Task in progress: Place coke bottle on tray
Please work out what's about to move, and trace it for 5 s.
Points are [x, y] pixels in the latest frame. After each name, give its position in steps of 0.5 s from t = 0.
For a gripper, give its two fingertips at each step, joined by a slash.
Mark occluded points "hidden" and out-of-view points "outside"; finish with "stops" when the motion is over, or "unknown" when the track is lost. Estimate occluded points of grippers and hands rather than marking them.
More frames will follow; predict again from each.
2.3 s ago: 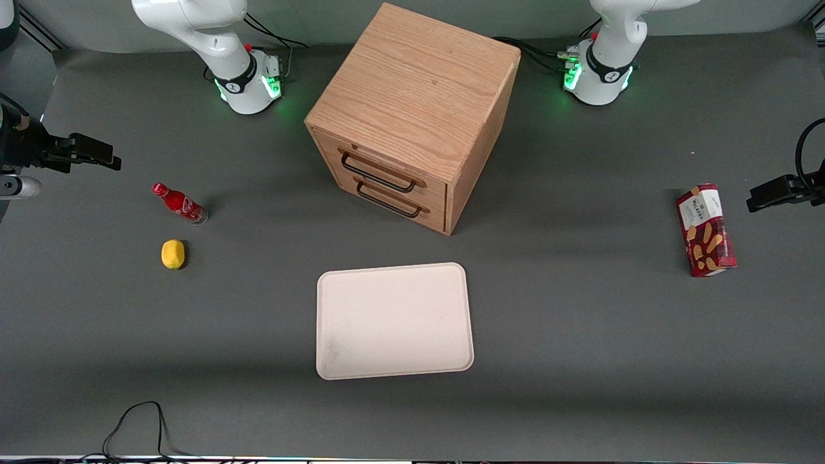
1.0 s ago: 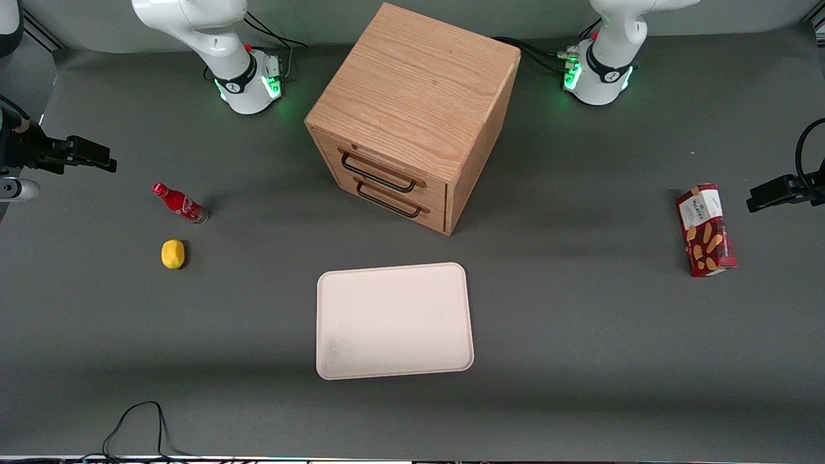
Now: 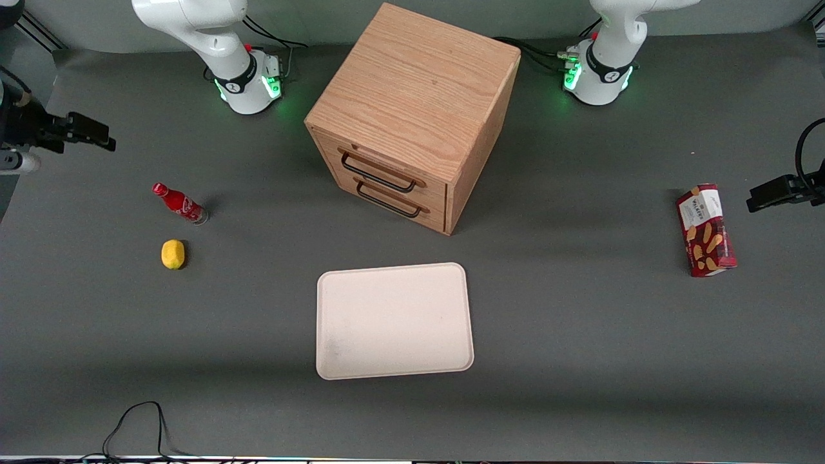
gripper: [66, 151]/[113, 149] [59, 127]/[104, 123] [66, 134]/[109, 130] [87, 156]/[127, 152] [109, 171]/[147, 166] [131, 179]/[166, 174] [136, 187]/[171, 182] [140, 192]/[174, 187] [144, 193]/[174, 188] [156, 193]/[168, 191] [156, 192]/[168, 190]

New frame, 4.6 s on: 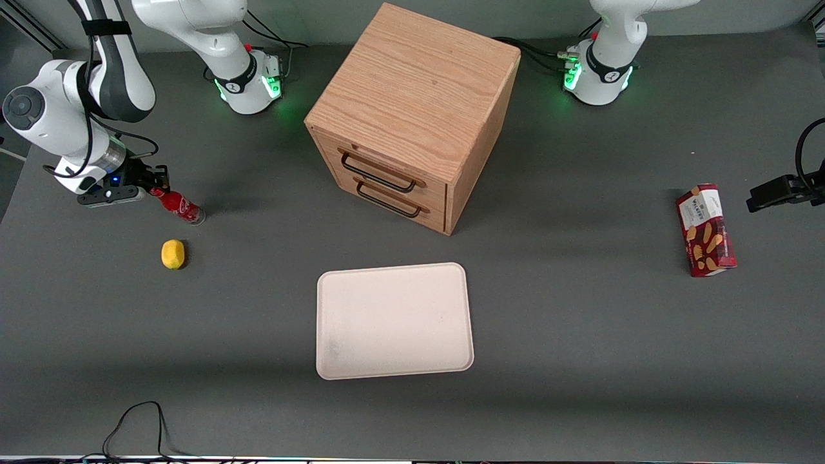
red coke bottle: [178, 204] [175, 203] [154, 194] [143, 205] [132, 215] [169, 243] [273, 295] [293, 313] [313, 331] [326, 343] [327, 345]
gripper: [156, 193]/[168, 191] [156, 191]/[168, 190] [126, 180]/[139, 178] [73, 157]/[89, 155] [48, 178]/[65, 176] [138, 235]/[154, 235] [253, 286]/[268, 285] [291, 314]/[305, 313] [303, 325]/[316, 325] [308, 332]/[321, 332] [308, 334]/[321, 334]

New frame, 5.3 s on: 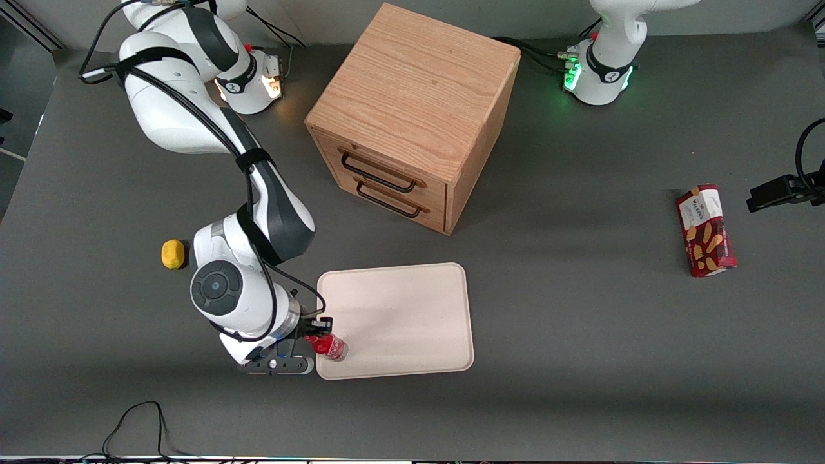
gripper: [308, 334]/[322, 334] [305, 336]/[324, 336] [292, 336]/[332, 336] [292, 336]/[332, 336] [284, 331]/[325, 331] [226, 292]/[269, 295] [183, 235]/[226, 235] [135, 183]/[177, 179] [116, 170]/[159, 166] [104, 175]/[149, 171] [100, 176]/[146, 171]

